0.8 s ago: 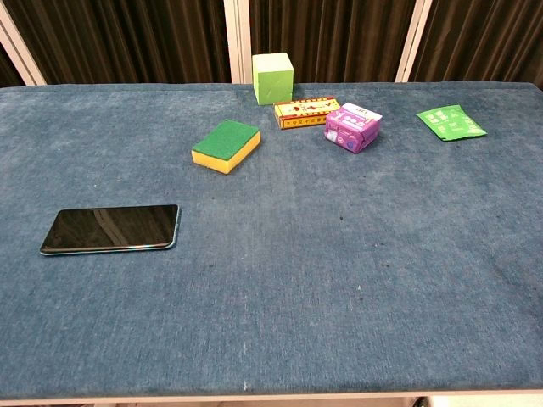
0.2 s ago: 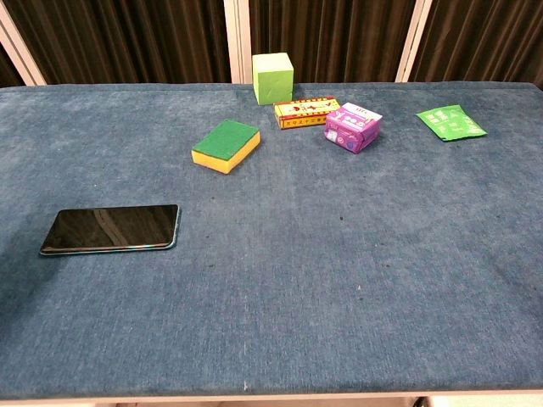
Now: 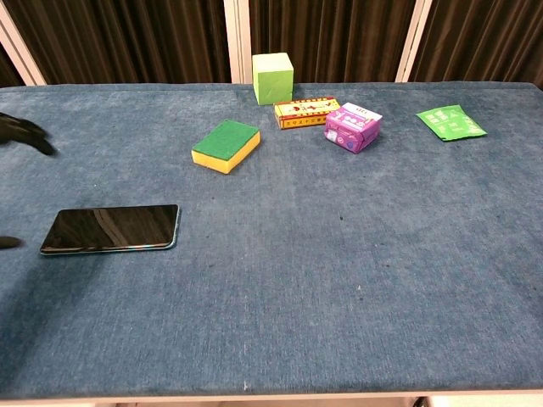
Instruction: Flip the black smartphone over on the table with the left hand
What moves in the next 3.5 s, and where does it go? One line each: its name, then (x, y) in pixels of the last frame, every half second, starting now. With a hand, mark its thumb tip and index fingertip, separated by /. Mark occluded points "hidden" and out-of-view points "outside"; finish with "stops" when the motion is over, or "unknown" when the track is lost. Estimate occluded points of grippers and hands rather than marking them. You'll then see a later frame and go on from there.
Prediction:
black smartphone with teal back: (114, 229) (114, 229) (114, 229) (113, 224) (114, 225) (124, 226) (133, 232) (133, 236)
left robot hand: (21, 242)/(56, 153) (115, 259)/(132, 199) (117, 260)/(130, 205) (119, 254)/(130, 208) (114, 238)/(128, 218) (124, 237)/(144, 204) (136, 216)/(165, 194) (68, 154)/(85, 97)

